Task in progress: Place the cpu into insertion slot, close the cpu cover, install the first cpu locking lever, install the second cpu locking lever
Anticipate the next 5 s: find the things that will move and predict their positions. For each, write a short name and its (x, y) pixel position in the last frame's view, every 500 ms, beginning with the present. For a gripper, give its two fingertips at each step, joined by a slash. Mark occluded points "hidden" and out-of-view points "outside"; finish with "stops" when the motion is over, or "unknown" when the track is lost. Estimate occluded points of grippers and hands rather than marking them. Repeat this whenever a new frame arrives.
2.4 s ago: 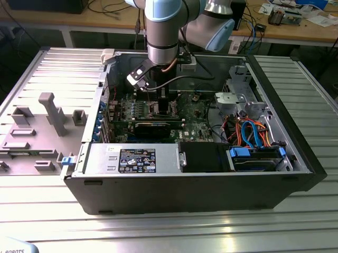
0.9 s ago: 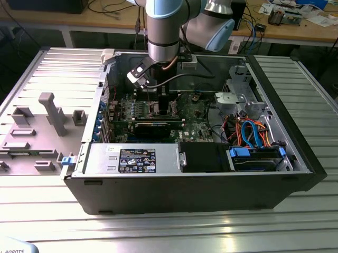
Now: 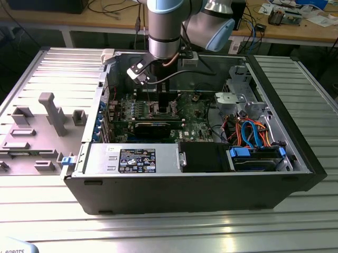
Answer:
gripper: (162, 111)/(162, 98) (162, 111)/(161, 97) (162, 109)/(162, 100) (163, 107)/(163, 104) (163, 106)/(163, 105) stops

